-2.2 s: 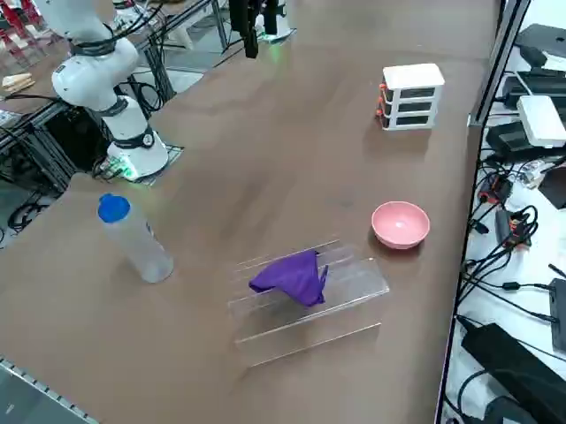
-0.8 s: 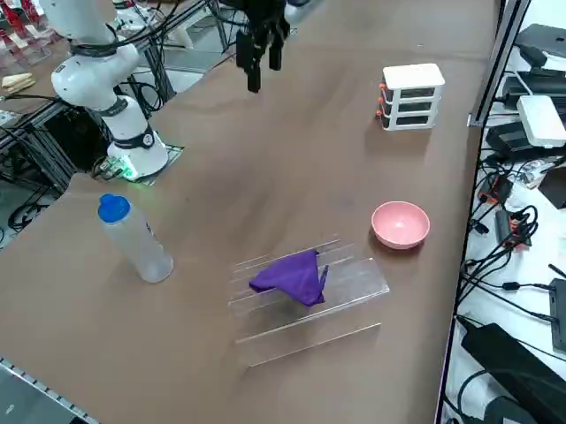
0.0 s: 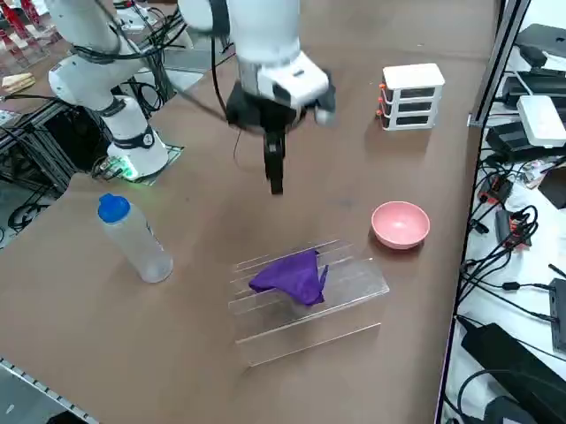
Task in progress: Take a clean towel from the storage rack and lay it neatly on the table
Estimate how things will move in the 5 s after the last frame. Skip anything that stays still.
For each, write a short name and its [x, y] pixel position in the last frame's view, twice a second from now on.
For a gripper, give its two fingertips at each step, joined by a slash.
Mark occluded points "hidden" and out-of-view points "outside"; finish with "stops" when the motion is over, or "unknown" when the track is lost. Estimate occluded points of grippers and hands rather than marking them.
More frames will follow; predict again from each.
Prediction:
purple towel: [293, 277] [293, 277] [293, 277] [293, 277] [293, 277] [293, 277] [291, 276] [290, 274] [285, 259] [273, 203] [260, 147]
gripper: [277, 191]/[278, 161] [297, 250]/[284, 216] [310, 297]/[292, 264] [322, 305]/[308, 271] [326, 310]/[314, 278] [323, 306]/[317, 287] [319, 296]/[317, 292] [311, 293]/[311, 292] [305, 266]/[305, 265] [282, 183]/[282, 182] [265, 112]/[265, 111]

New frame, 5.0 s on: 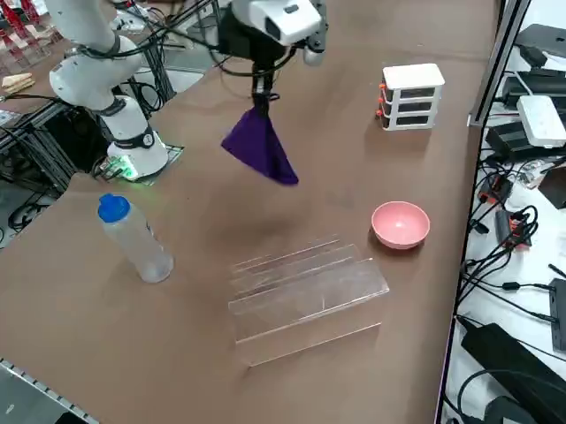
purple towel: [260, 147] [270, 134] [277, 132] [280, 139] [284, 147] [285, 155] [284, 165] [284, 170] stops
gripper: [265, 112]/[265, 111] [273, 102]/[273, 101] [282, 88]/[282, 88] [287, 85]/[287, 85] [287, 114]/[287, 113] [283, 147]/[283, 147] [289, 173]/[289, 172] [293, 177]/[293, 176] [294, 187]/[294, 183] [293, 205]/[295, 181] [296, 213]/[300, 186]

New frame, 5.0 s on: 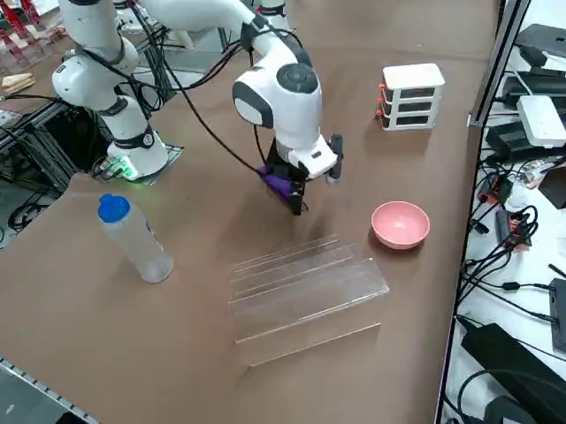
gripper: [296, 213]/[300, 186] [281, 194]/[298, 172] [281, 191]/[303, 174] [280, 198]/[299, 184] [283, 200]/[300, 188] [285, 200]/[298, 191] [292, 197]/[295, 195] [293, 192]/[293, 192] [283, 169]/[283, 169] [276, 141]/[276, 140] [271, 124]/[271, 124]

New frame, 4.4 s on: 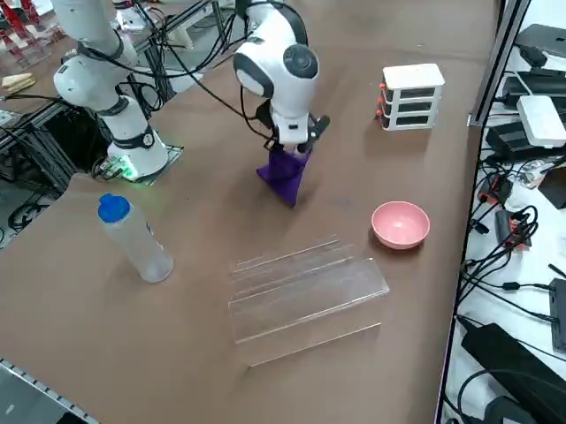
gripper: [277, 148]/[277, 147] [273, 127]/[273, 127] [268, 115]/[268, 115] [263, 109]/[263, 108] [258, 113]/[262, 104] [263, 116]/[274, 95] [278, 121]/[294, 102] [290, 115]/[310, 97] [283, 105]/[299, 85] [288, 109]/[308, 96] [300, 124]/[311, 116]

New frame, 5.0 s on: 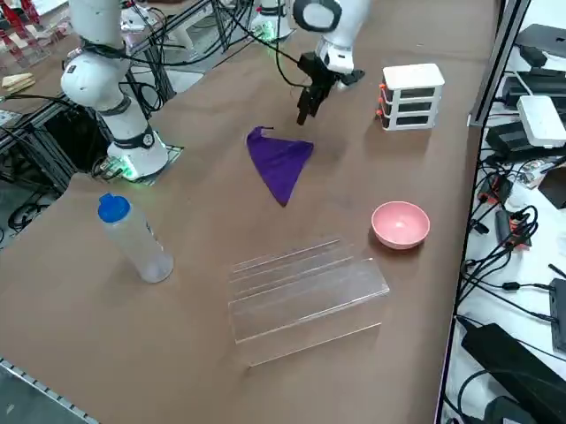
gripper: [300, 124]/[311, 116] [302, 140]/[310, 133] [301, 146]/[307, 140] [301, 148]/[307, 142] [301, 147]/[307, 142] [301, 148]/[306, 143] [302, 149]/[305, 146] [305, 146]/[305, 146] [301, 137]/[301, 137] [291, 137]/[292, 137] [260, 146]/[261, 146]

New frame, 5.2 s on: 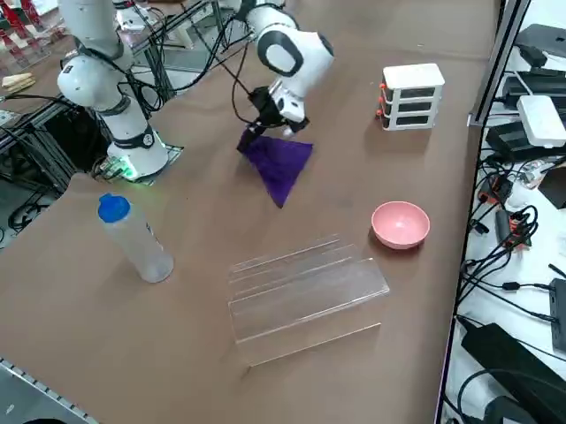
purple towel: [278, 164] [270, 167] [262, 170] stops
gripper: [241, 149]/[241, 149] [215, 155]/[215, 155] [214, 162]/[216, 161] [205, 182]/[213, 177] [215, 179]/[232, 169] [246, 155]/[264, 142] [258, 139]/[275, 121] [237, 151]/[249, 134] [213, 171]/[219, 155] [214, 179]/[215, 170] [218, 175]/[218, 168]

